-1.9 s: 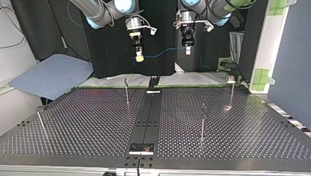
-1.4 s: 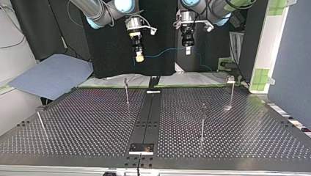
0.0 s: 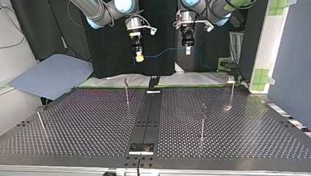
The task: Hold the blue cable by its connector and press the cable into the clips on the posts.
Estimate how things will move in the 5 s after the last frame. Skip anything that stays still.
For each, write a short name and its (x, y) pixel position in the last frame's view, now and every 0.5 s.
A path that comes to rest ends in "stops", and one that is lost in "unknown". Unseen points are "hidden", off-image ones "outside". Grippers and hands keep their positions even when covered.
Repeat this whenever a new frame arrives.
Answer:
blue cable with connector: (178, 49) (178, 49) (178, 49) (178, 49) (178, 49) (178, 49) (178, 49) (179, 48) (179, 48) (179, 49) (182, 55)
robot's left gripper: (188, 54) (188, 54) (188, 54) (188, 54) (188, 54) (188, 54) (189, 54) (196, 49) (196, 50) (195, 51) (201, 54)
robot's right gripper: (140, 58) (140, 58) (140, 58) (140, 58) (140, 58) (140, 58) (140, 58) (138, 55) (138, 49) (140, 57) (142, 68)

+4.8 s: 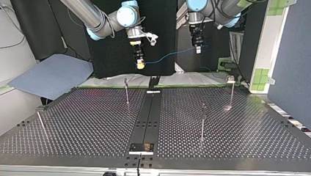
blue cable with connector: (181, 52) (183, 60) (187, 69) (191, 76) (195, 84) (197, 89) (198, 94) (198, 98) (199, 101) (200, 104) (200, 104)
robot's left gripper: (199, 52) (202, 61) (206, 74) (210, 79) (215, 87) (217, 93) (216, 100) (215, 103) (218, 107) (220, 112) (222, 119)
robot's right gripper: (141, 64) (145, 72) (150, 79) (153, 88) (156, 95) (159, 100) (159, 103) (157, 107) (160, 107) (160, 110) (159, 111)

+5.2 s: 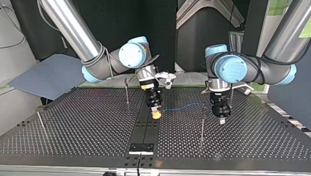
blue cable with connector: (200, 104) (198, 106) (197, 109) (197, 110) (197, 111) (197, 110) stops
robot's left gripper: (223, 123) (221, 124) (222, 126) (223, 127) (226, 121) (221, 114) (217, 96) (214, 97) (212, 98) (206, 97) (206, 97)
robot's right gripper: (158, 112) (154, 115) (150, 120) (150, 119) (150, 119) stops

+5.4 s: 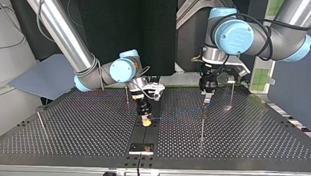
blue cable with connector: (196, 108) (196, 109) (196, 109) (196, 109) (196, 109) (196, 109) (196, 110) (196, 111) (195, 110) (193, 105) (191, 103)
robot's left gripper: (206, 98) (201, 100) (190, 103) (188, 107) (191, 114) (193, 120) (196, 122) (194, 124) (188, 119) (177, 107) (174, 99)
robot's right gripper: (148, 119) (148, 119) (148, 119) (149, 118) (150, 117) (150, 117) (150, 117) (150, 117) (147, 115) (142, 104) (136, 96)

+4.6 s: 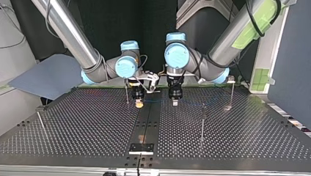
blue cable with connector: (192, 105) (191, 103) (189, 102) (187, 101) (185, 100) (182, 99) (179, 99) (177, 99) (176, 98) (176, 98) (174, 101)
robot's left gripper: (176, 105) (174, 98) (170, 91) (163, 84) (154, 80) (149, 73) (144, 69) (138, 70) (139, 72) (138, 70) (136, 73)
robot's right gripper: (141, 102) (134, 95) (129, 85) (125, 78) (123, 72) (119, 66) (111, 68) (111, 70) (109, 71) (107, 72) (102, 74)

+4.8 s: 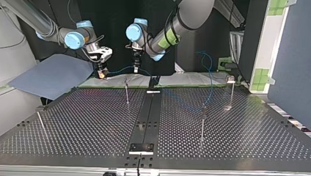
blue cable with connector: (175, 100) (173, 103) (173, 107) stops
robot's left gripper: (136, 72) (132, 76) (133, 80) (133, 83) (134, 88) (136, 87) (137, 91) (135, 96) (142, 99) (144, 98) (146, 95)
robot's right gripper: (104, 73) (99, 76) (99, 76) (99, 77) (100, 79) (100, 80) (99, 81) (96, 84) (95, 86) stops

